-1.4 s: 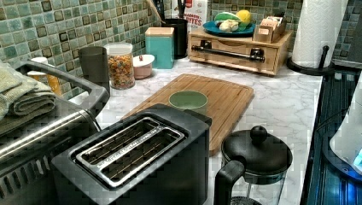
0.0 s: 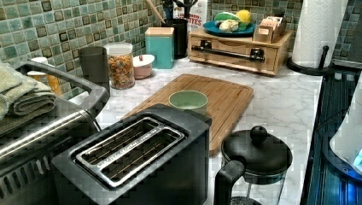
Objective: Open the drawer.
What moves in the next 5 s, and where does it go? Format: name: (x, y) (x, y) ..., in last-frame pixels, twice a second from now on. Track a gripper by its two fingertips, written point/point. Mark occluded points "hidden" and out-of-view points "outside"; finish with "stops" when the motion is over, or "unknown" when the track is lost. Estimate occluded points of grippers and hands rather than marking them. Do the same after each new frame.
wooden drawer with black handle: (236, 52) (236, 52) (236, 52) (236, 52) (236, 52) (236, 52) (236, 52) (236, 52) (235, 53) (235, 53) (228, 58)
robot gripper: (169, 19)/(187, 16) (191, 29)/(206, 22) (205, 38)/(218, 29) (203, 43)/(214, 32) (203, 46)/(214, 35) (209, 54)/(221, 45) (211, 61)/(222, 50) (212, 67)/(222, 56) (211, 69)/(223, 59) (210, 71)/(224, 63) (197, 82)/(213, 73)

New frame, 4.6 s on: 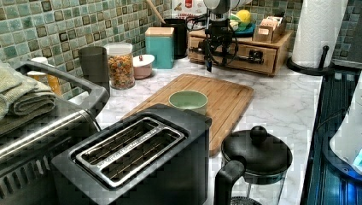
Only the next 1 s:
wooden drawer with black handle: (235, 53) (227, 59) (219, 65)
robot gripper: (209, 71)/(224, 63) (194, 84)/(210, 76) (184, 91)/(200, 83)

